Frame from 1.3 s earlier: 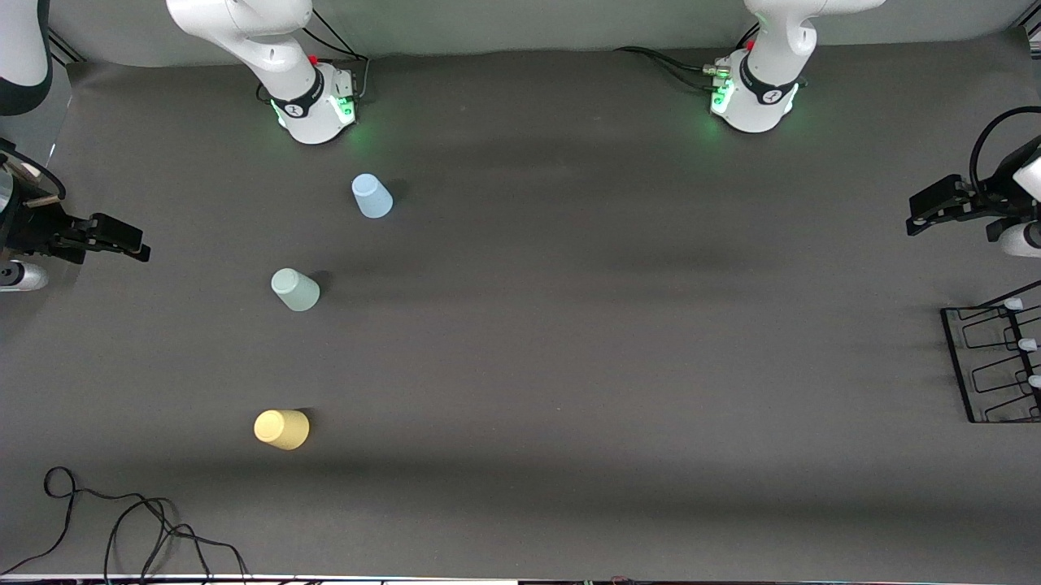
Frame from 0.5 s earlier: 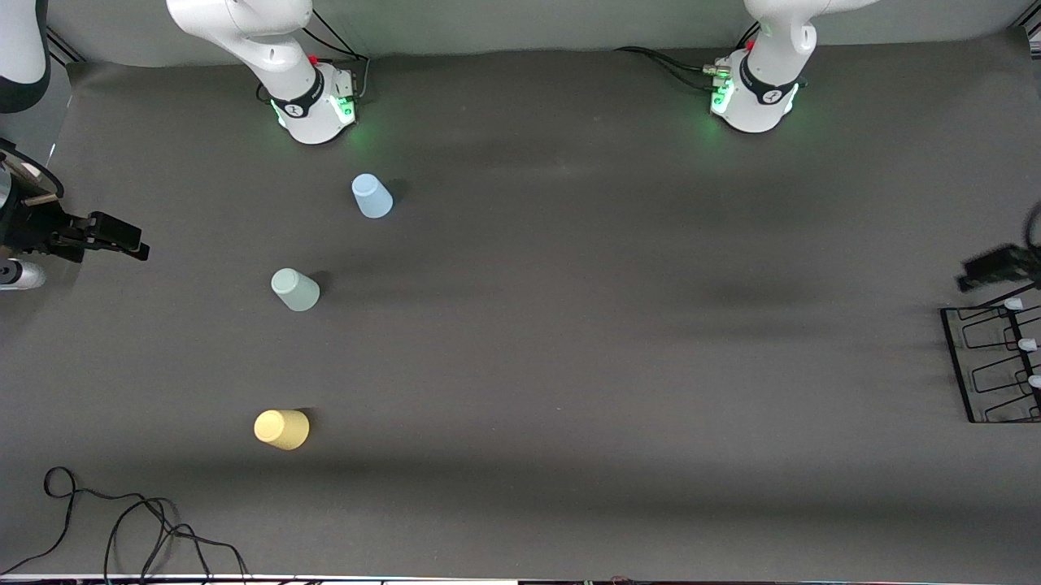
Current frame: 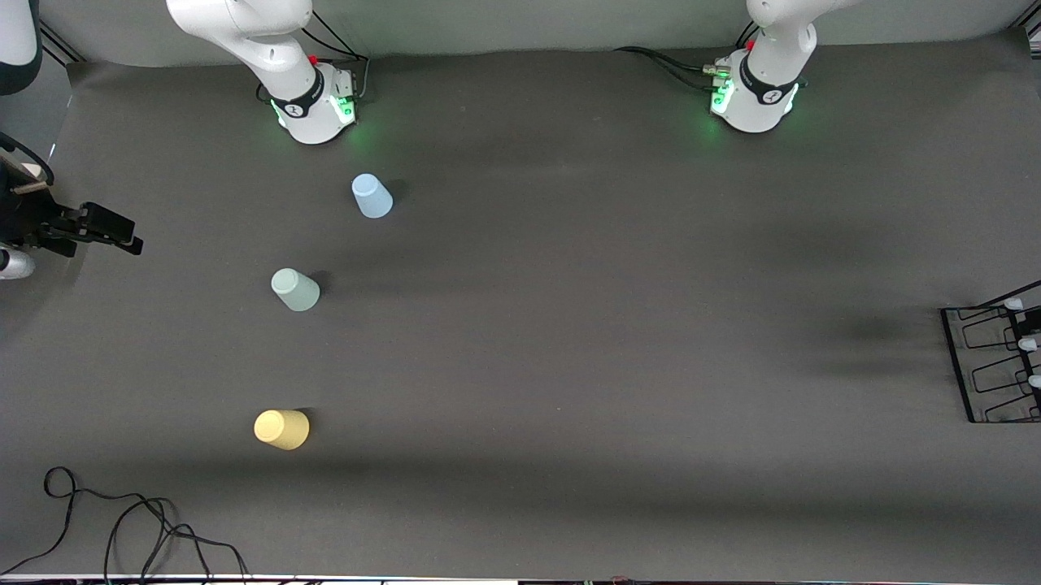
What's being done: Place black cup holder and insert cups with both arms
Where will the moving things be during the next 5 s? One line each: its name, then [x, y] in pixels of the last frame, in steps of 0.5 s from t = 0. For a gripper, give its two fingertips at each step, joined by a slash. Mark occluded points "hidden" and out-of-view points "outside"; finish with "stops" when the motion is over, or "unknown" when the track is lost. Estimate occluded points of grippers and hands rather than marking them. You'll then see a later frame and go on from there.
black wire cup holder with wooden handle: [1012, 357] [1010, 357] [1007, 356] [1005, 356] [929, 350] [816, 345] [673, 339] [593, 326] [568, 316] [552, 310] [548, 311]
robot's left gripper: [1027, 329]/outside outside outside outside [1002, 340]/[1012, 341] [834, 336]/[843, 336] [676, 321]/[685, 321] [584, 302]/[592, 302] [559, 295]/[567, 295] [543, 290]/[551, 290] [539, 292]/[547, 292]
robot's right gripper: [77, 251]/[138, 249] [75, 247]/[137, 245] [75, 247]/[137, 245] [75, 247]/[137, 245] [75, 247]/[137, 245] [76, 247]/[138, 245] [77, 247]/[138, 245] [78, 248]/[139, 246] [86, 249]/[147, 246] [138, 241]/[196, 233] [166, 210]/[221, 202]

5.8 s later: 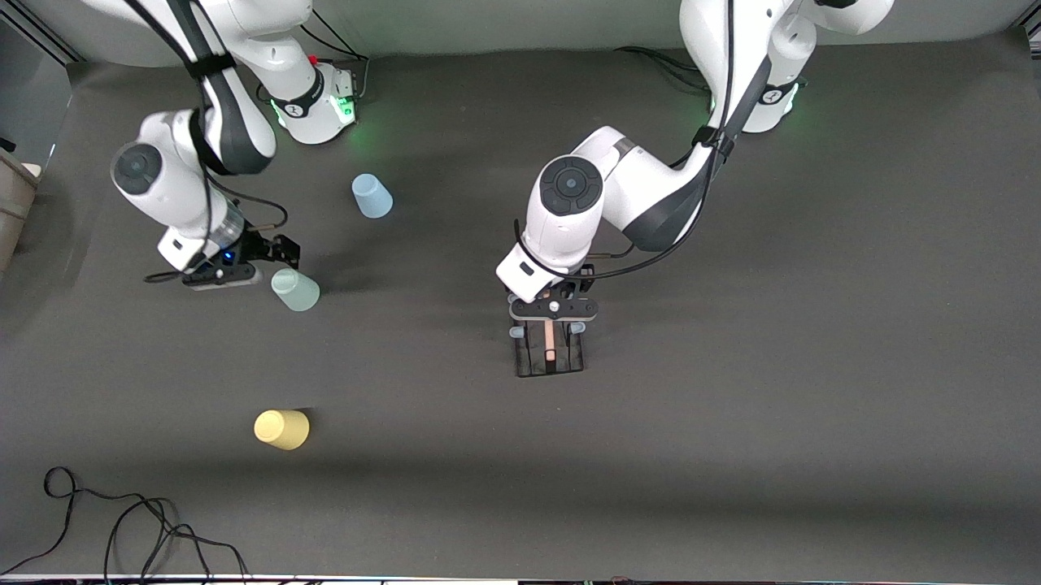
pale green cup: [294, 289] [294, 289] [255, 265] [231, 240] [336, 220] [474, 230] [504, 255] [508, 272] stops
robot's left gripper: [524, 295]/[562, 295] [584, 308]/[637, 306] [746, 305]/[808, 301] [894, 268]/[957, 263] [915, 221]/[982, 216] [895, 220]/[965, 218] [880, 215]/[950, 215] [883, 210]/[954, 210] [882, 209]/[952, 210] stops
robot's right gripper: [251, 270]/[293, 265] [267, 284]/[306, 280] [255, 283]/[285, 281] [195, 228]/[231, 231] [329, 193]/[362, 210] [474, 204]/[498, 229] [494, 236]/[516, 261] [501, 253]/[521, 276] [496, 245]/[525, 280] [394, 234]/[437, 269] [202, 305]/[258, 316]

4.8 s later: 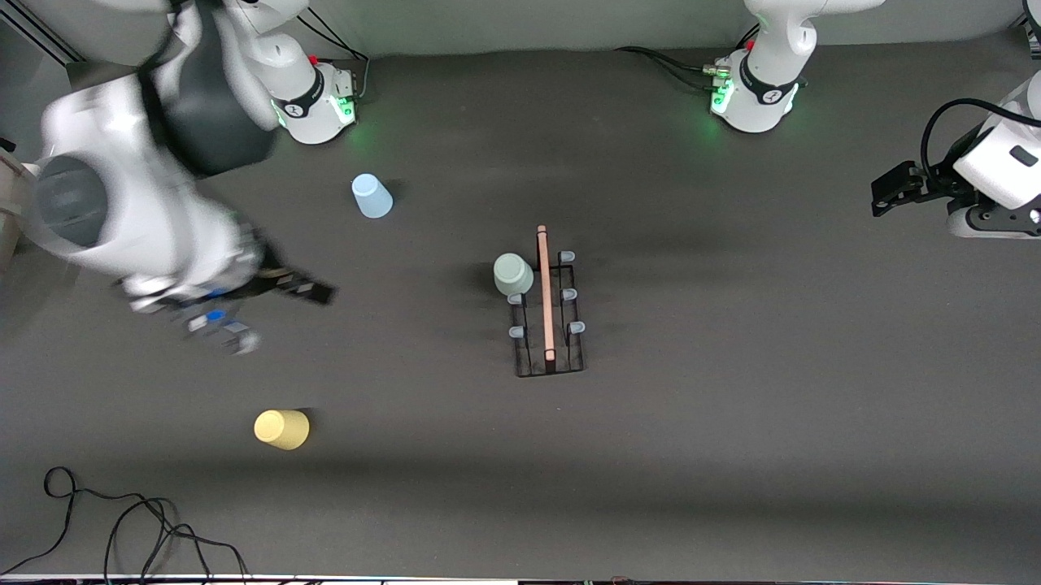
yellow cup: [281, 429] [281, 429] [281, 429] [278, 426] [274, 424] [241, 392] [245, 332] [369, 299] [467, 311] [505, 323] [513, 332]
robot's right gripper: [276, 272]/[329, 294] [150, 360]/[208, 360] [208, 410]/[260, 409] [245, 424]/[290, 422] [256, 428]/[287, 426] [208, 395]/[243, 391] [191, 323]/[229, 326] [346, 279]/[379, 299] [455, 288]/[482, 313] [491, 301]/[516, 325] [501, 314]/[525, 337]

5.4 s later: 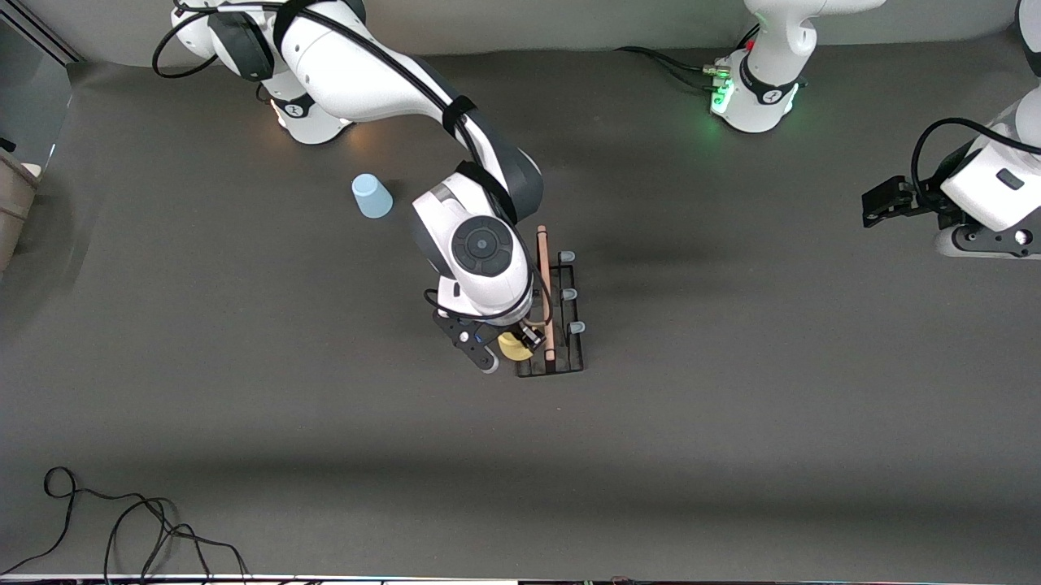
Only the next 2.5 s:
robot's right gripper: [503, 319]/[526, 343] [490, 309]/[525, 344] [423, 247]/[471, 280] [291, 220]/[350, 239] [141, 233]/[203, 236] [71, 247]/[135, 244]

